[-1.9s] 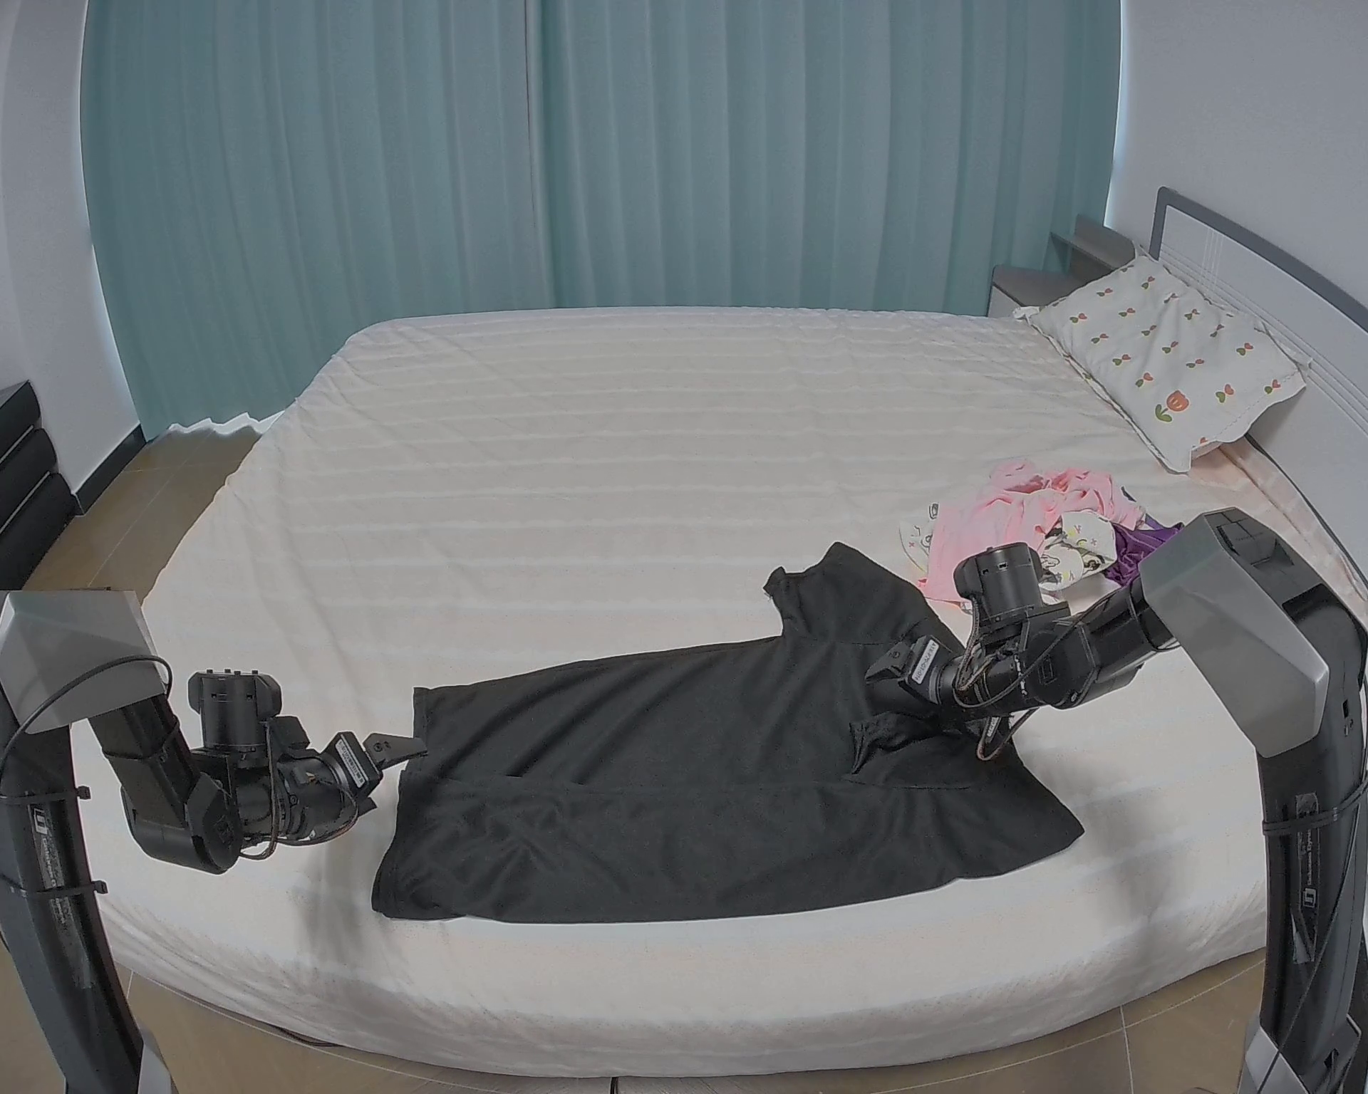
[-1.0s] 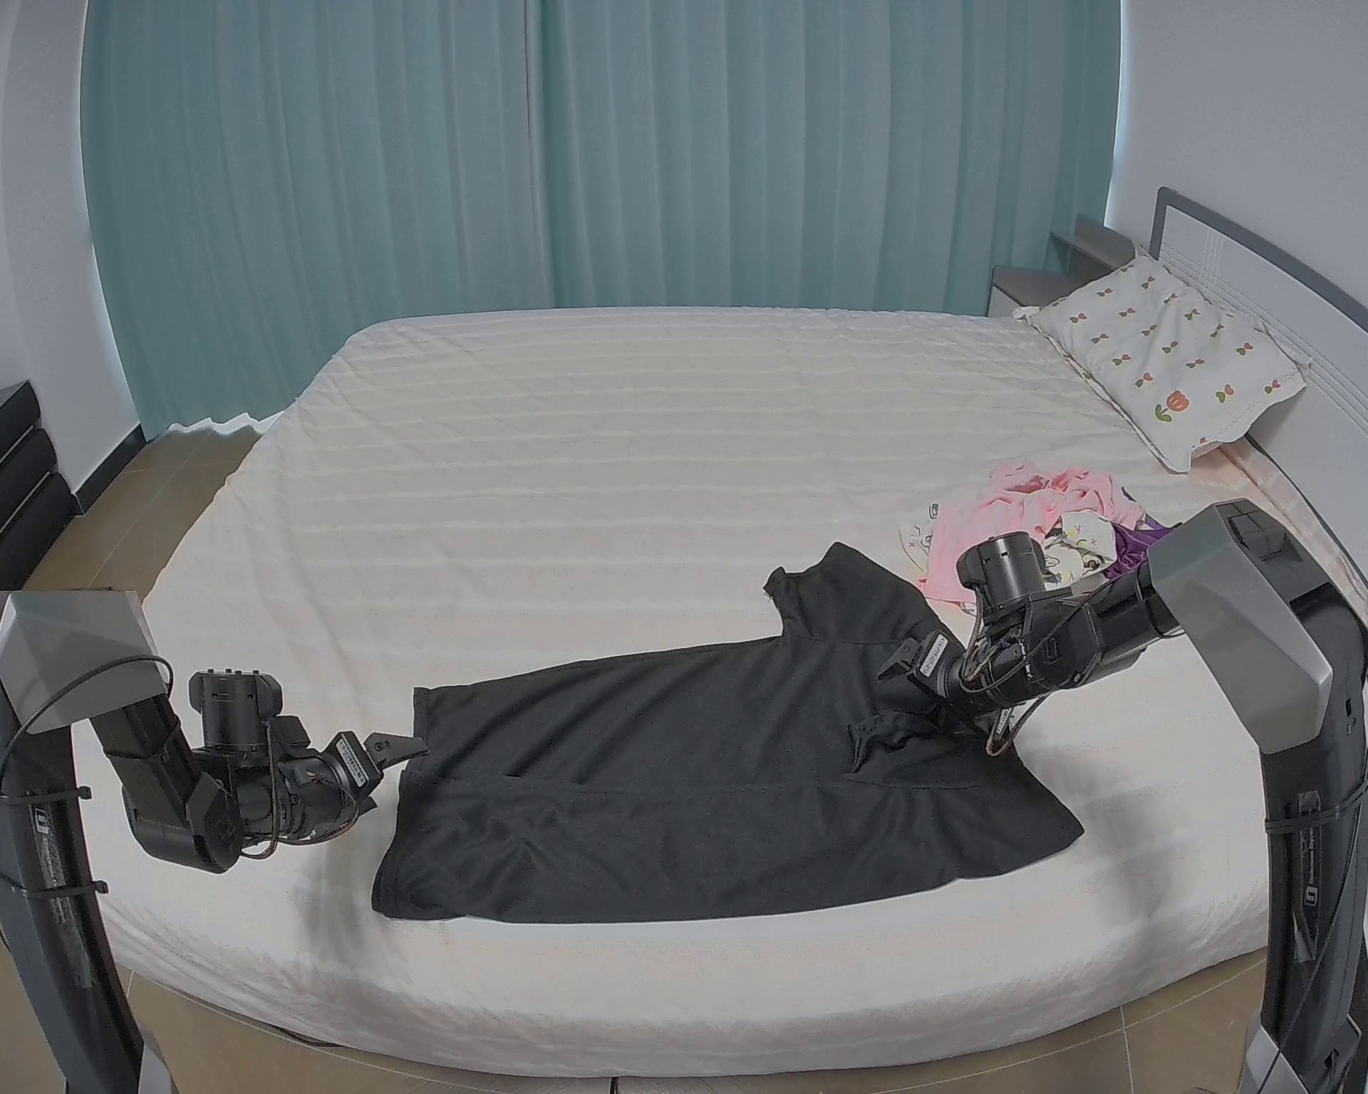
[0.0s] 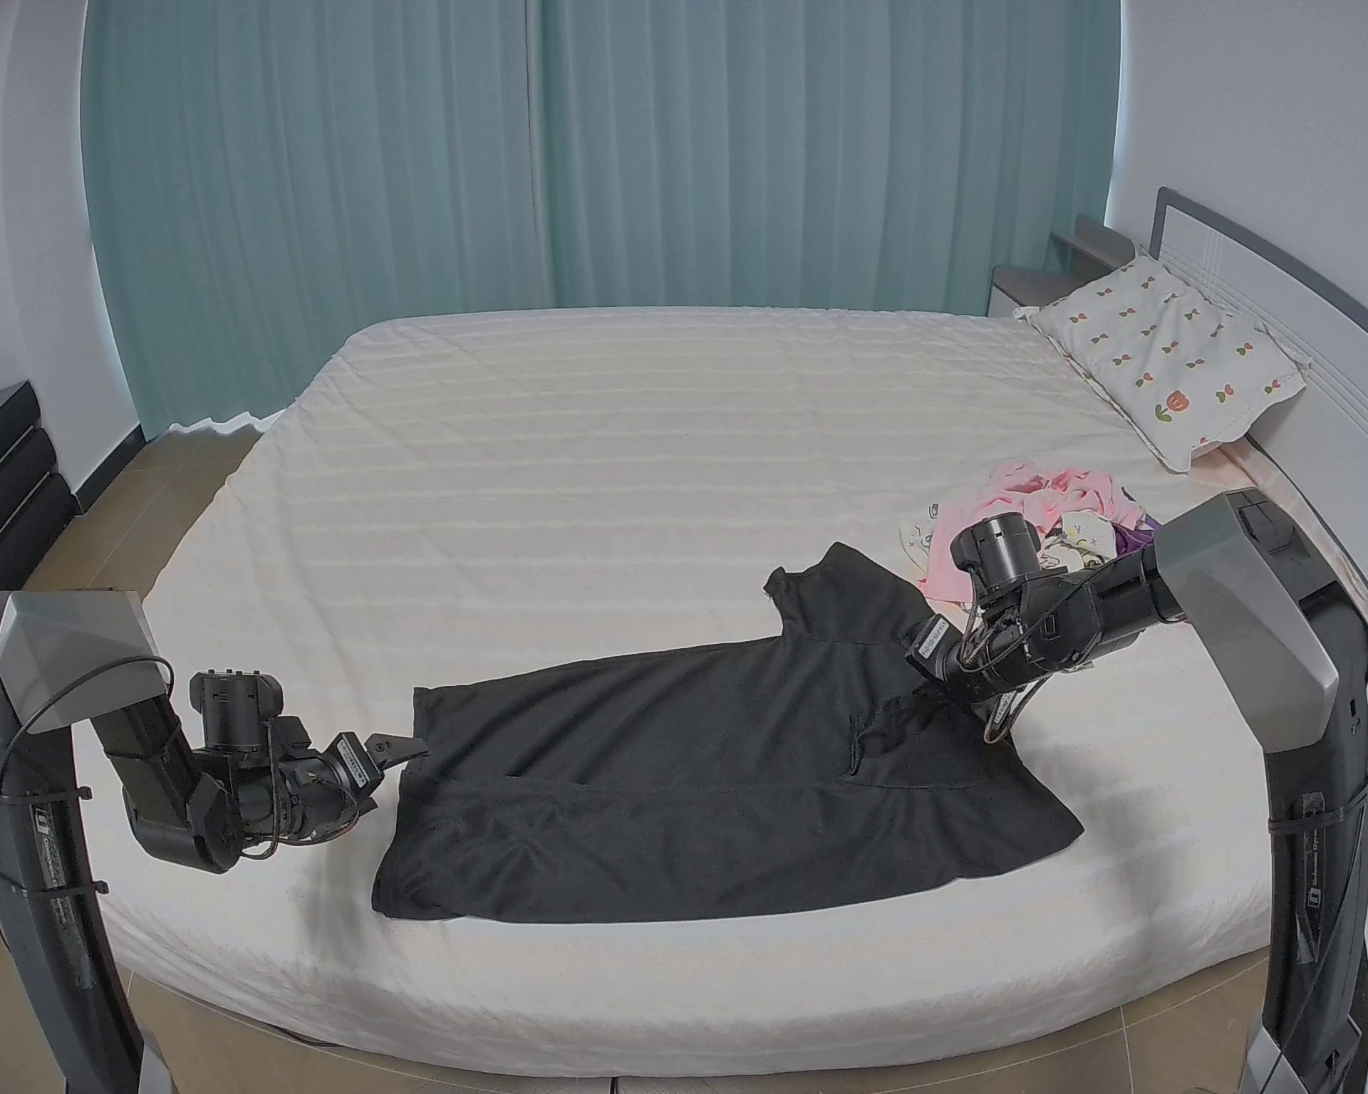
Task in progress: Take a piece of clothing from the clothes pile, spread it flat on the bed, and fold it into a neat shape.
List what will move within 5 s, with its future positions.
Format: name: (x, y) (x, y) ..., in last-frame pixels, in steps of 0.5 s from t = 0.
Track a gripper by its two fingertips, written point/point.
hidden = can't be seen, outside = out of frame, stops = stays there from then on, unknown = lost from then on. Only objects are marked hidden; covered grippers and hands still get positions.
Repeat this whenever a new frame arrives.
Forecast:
robot's right gripper: (919, 690)/(922, 693) (939, 727)/(943, 730) (963, 820)/(970, 826) (952, 817)/(1032, 868) (921, 785)/(1011, 820) (946, 807)/(1040, 820) (1036, 847)/(1125, 861) (1024, 802)/(1106, 834) (959, 770)/(1032, 820) (987, 825)/(991, 827) (1016, 834)/(1019, 836)

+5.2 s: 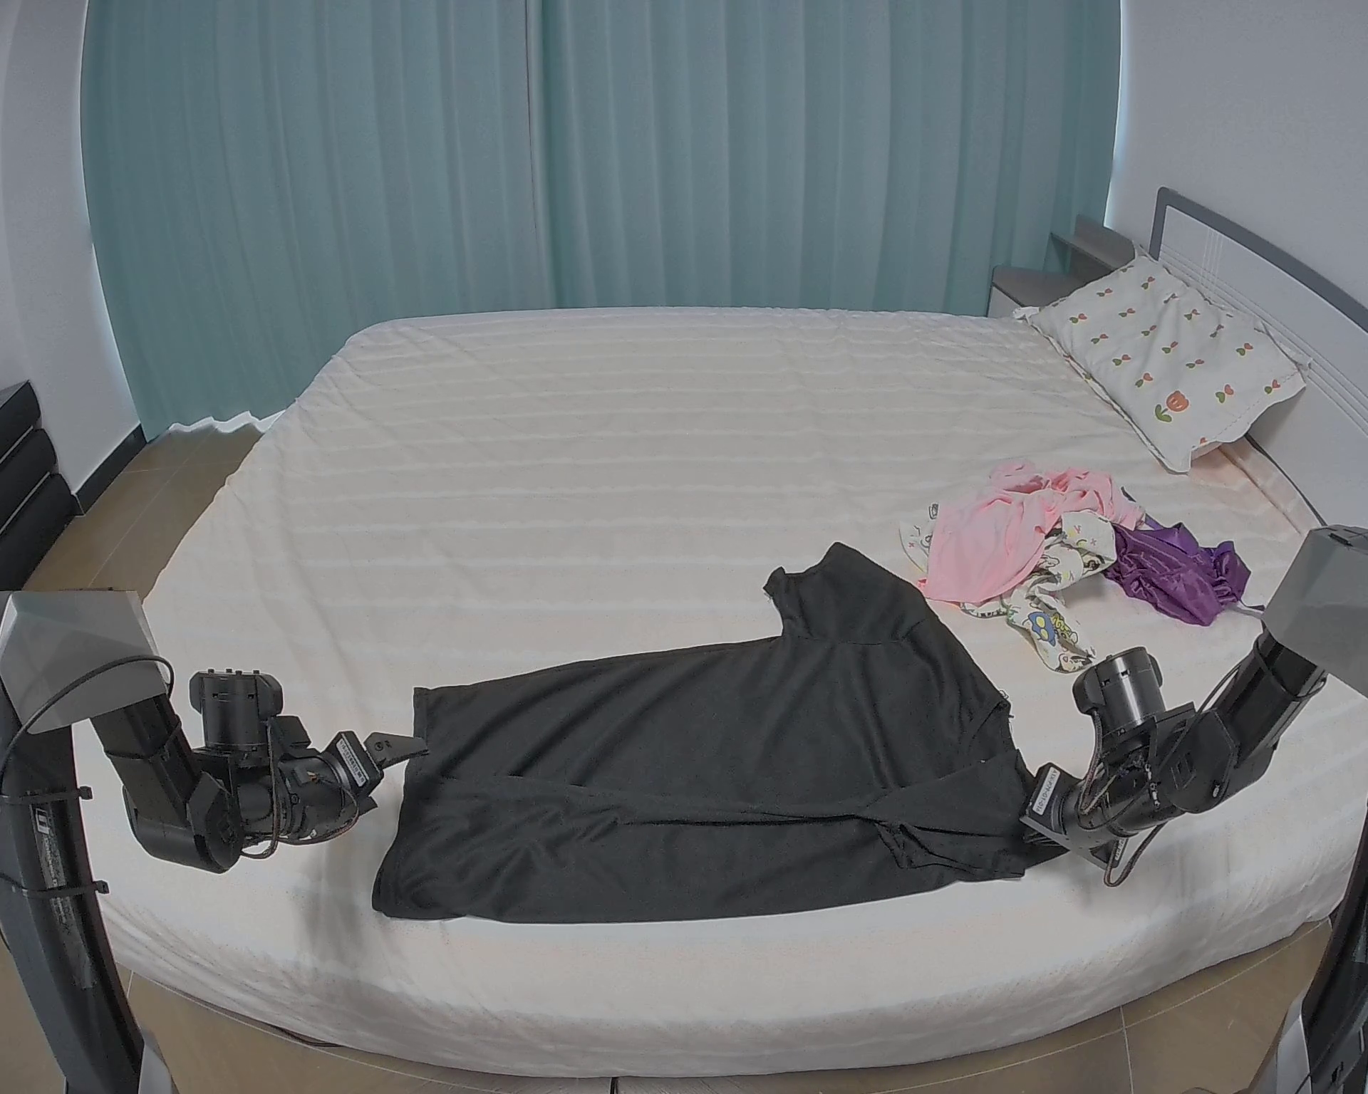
robot's right gripper: (1028, 833)/(1032, 836) (966, 770)/(1041, 817) (858, 801)/(945, 839) (865, 823)/(928, 832) (911, 845)/(916, 845) (910, 870)/(921, 868) (911, 805)/(1001, 817) (953, 753)/(1029, 782) (983, 751)/(988, 754) (989, 732)/(992, 735) (970, 710)/(1019, 765)

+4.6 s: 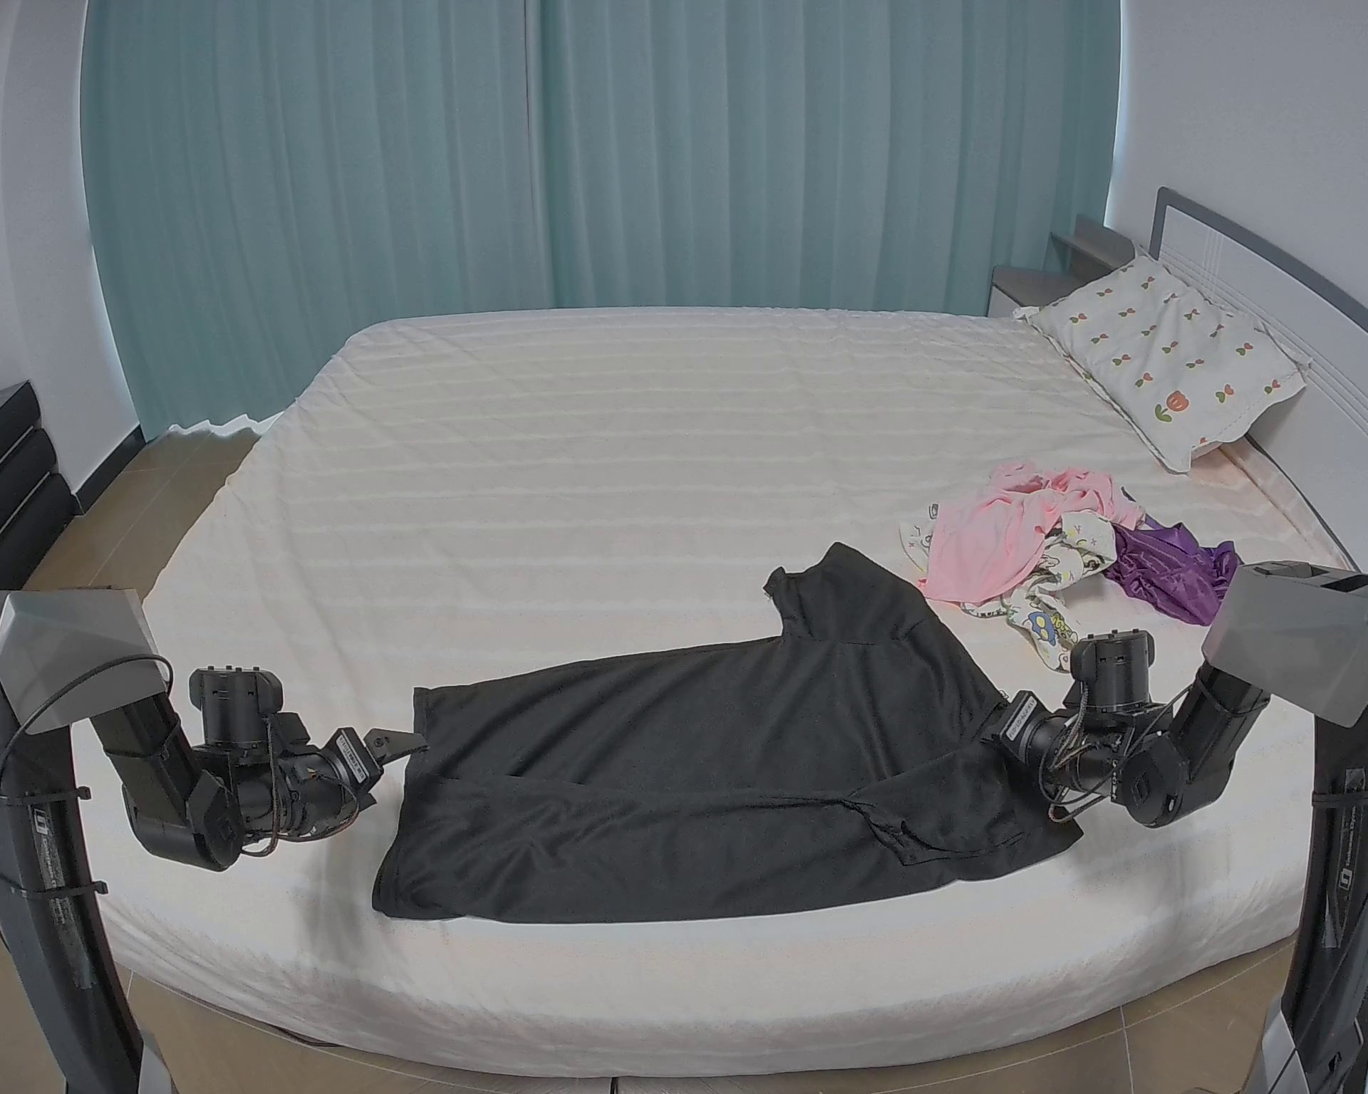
robot's left gripper: (371, 797)/(422, 743) (393, 794)/(450, 744) (413, 787)/(422, 781) (402, 790)/(406, 788) (397, 793)/(400, 791) (398, 794)/(401, 792) (397, 794)/(401, 792) (398, 799)/(403, 795) (369, 806)/(429, 761) (362, 779)/(416, 723) (364, 777)/(417, 721)
robot's right gripper: (987, 734)/(992, 739) (977, 709)/(1026, 764) (987, 708)/(1035, 764) (973, 713)/(1028, 753) (947, 730)/(1006, 756) (960, 744)/(1001, 763) (994, 732)/(997, 733) (1000, 730)/(1005, 733) (1006, 682)/(1046, 735) (1021, 657)/(1054, 719) (1015, 661)/(1050, 722)

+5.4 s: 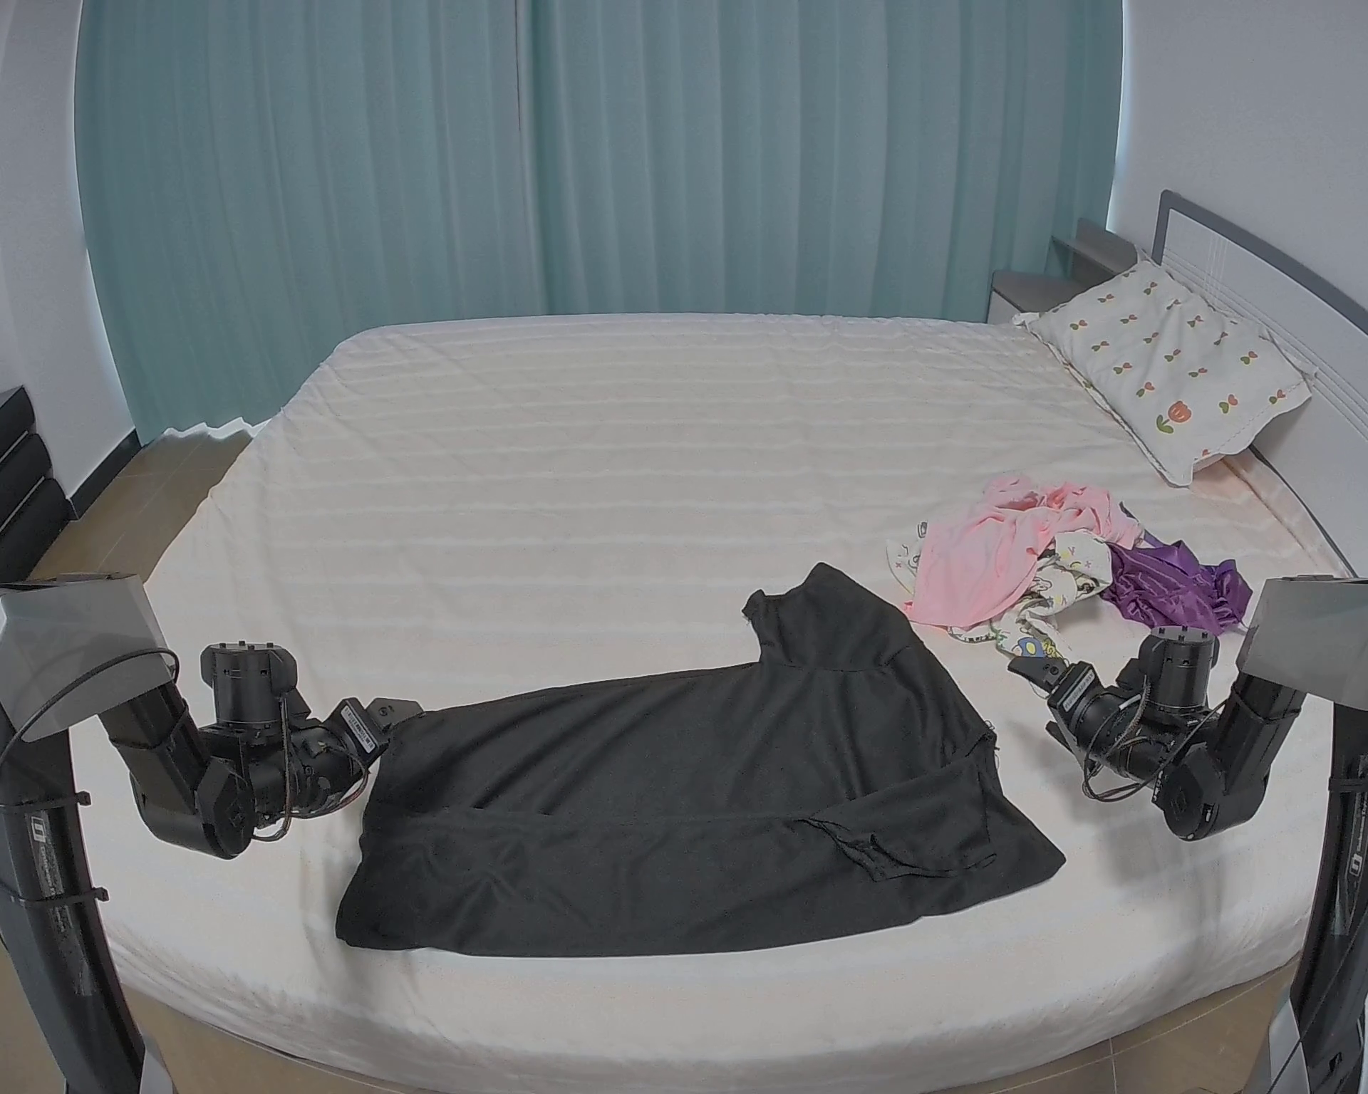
black T-shirt: (714, 810) (710, 829) (710, 847) (710, 848) (708, 845) (703, 840) (702, 839) stops
robot's left gripper: (365, 767)/(417, 710) (364, 762)/(414, 703) (361, 745)/(414, 691) (363, 767)/(420, 721) (377, 746)/(381, 744) (362, 706)/(365, 703) (355, 706)/(358, 703) (355, 716)/(357, 713) (355, 721)/(358, 717) (355, 719)/(357, 716) (341, 701)/(344, 698)
robot's right gripper: (1014, 664)/(1049, 724) (1011, 666)/(1046, 726) (1008, 670)/(1044, 730) (1008, 671)/(1043, 731) (1008, 670)/(1044, 729) (1008, 668)/(1044, 728) (975, 649)/(1020, 699) (903, 642)/(966, 663) (860, 641)/(924, 656) (897, 641)/(900, 642) (917, 631)/(920, 632)

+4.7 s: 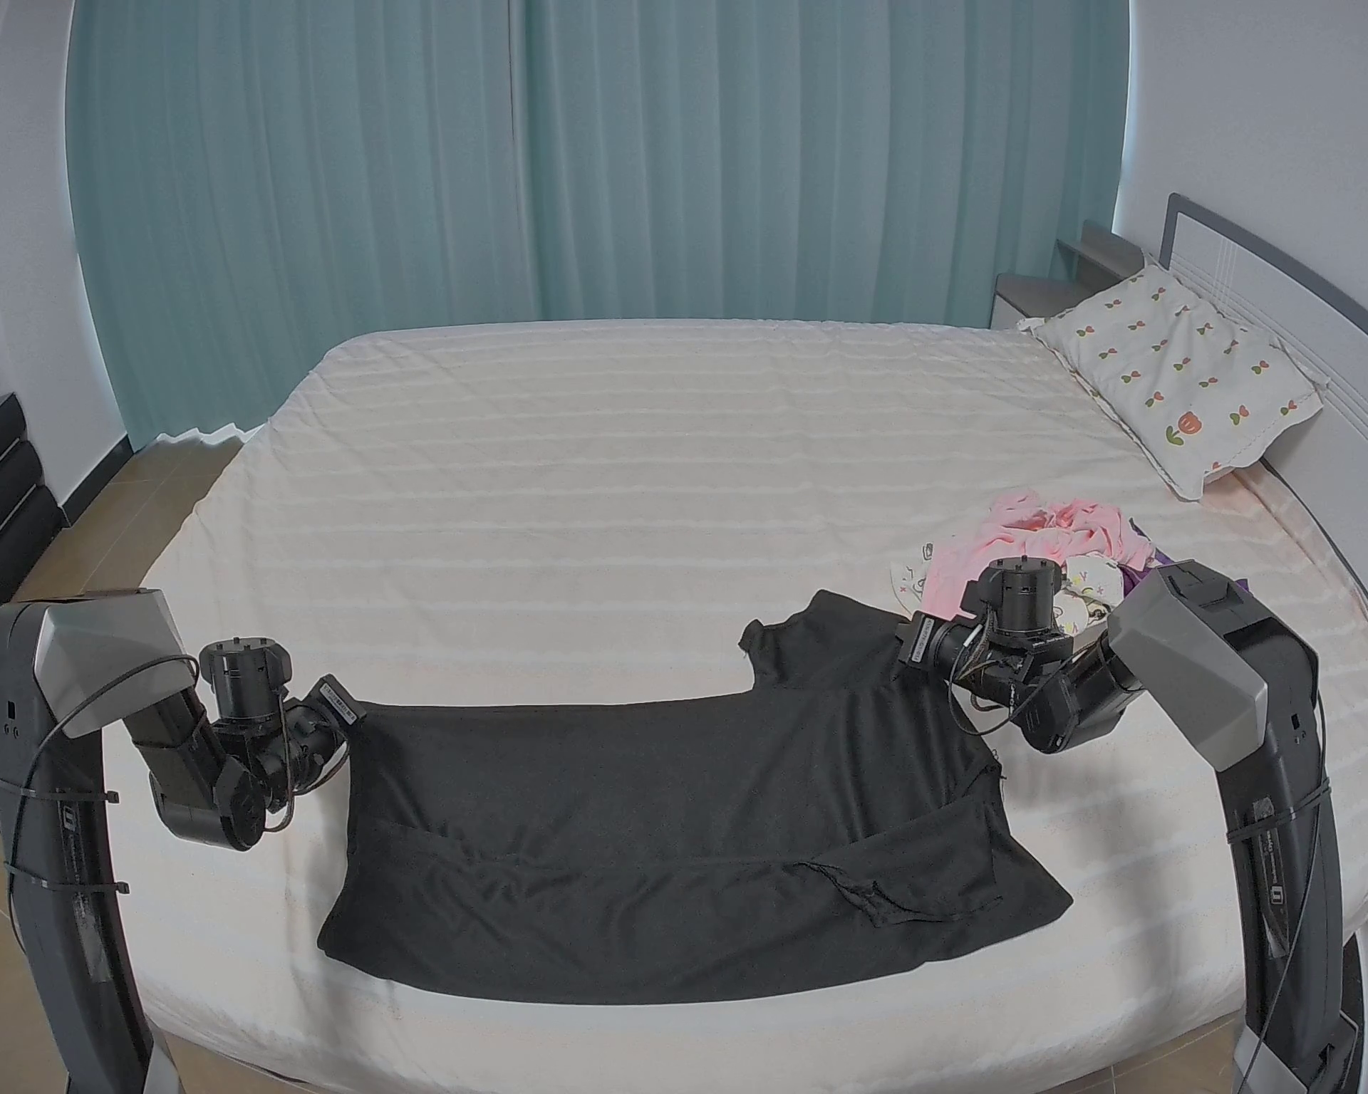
black T-shirt: (699, 831) (698, 829) (696, 827) (694, 830) (695, 845) (702, 864) (703, 869) stops
robot's left gripper: (350, 709)/(352, 706) (341, 701)/(343, 697) (340, 692)/(343, 689) (326, 695)/(328, 691) (316, 733)/(319, 731) (328, 807)/(331, 805) (314, 862)/(367, 831) (287, 823)/(321, 760) (313, 808)/(341, 738) (316, 815)/(345, 744) (318, 824)/(348, 754)
robot's right gripper: (903, 629)/(907, 630) (922, 622)/(926, 623) (936, 626)/(939, 627) (950, 626)/(954, 628) (963, 677)/(966, 678) (974, 763)/(978, 764) (949, 780)/(1014, 791) (945, 738)/(999, 765) (918, 746)/(968, 773) (953, 779)/(956, 780) (986, 808)/(989, 809)

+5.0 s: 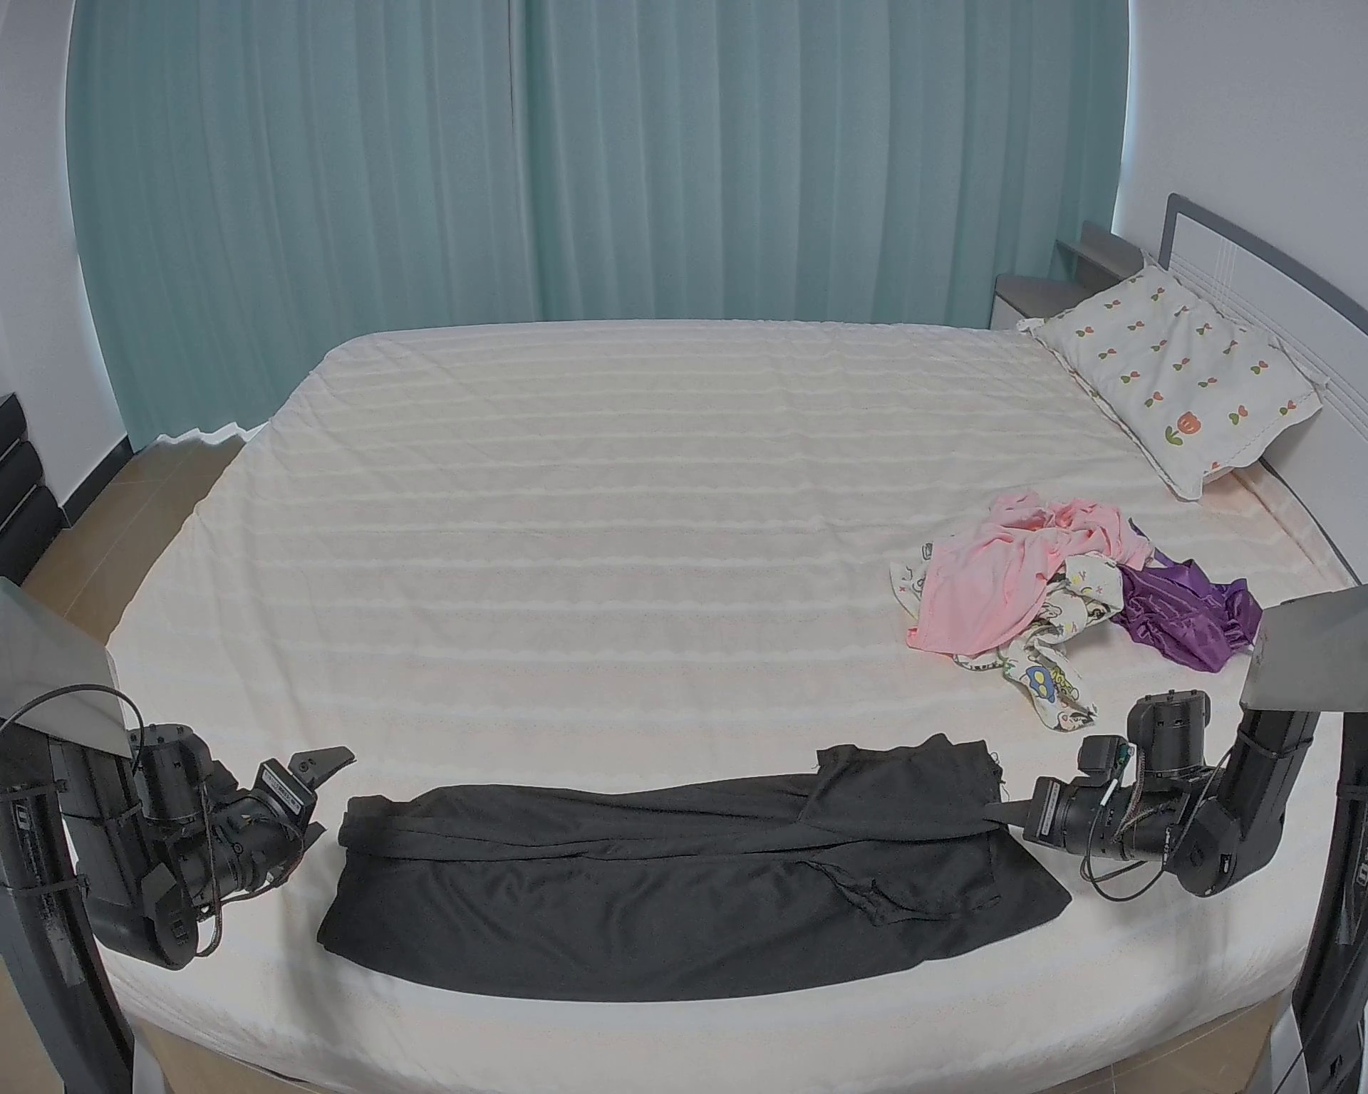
robot's left gripper: (318, 824)/(348, 754) (320, 829)/(351, 760) (308, 809)/(358, 760) (339, 830)/(405, 806) (354, 836)/(358, 835) (337, 850)/(341, 849) (330, 882)/(335, 882) (284, 879)/(348, 856) (312, 828)/(360, 775) (380, 834)/(438, 781) (393, 875)/(461, 832)
robot's right gripper: (986, 808)/(989, 809) (965, 784)/(1016, 805) (978, 749)/(1026, 782) (974, 754)/(1021, 787) stops

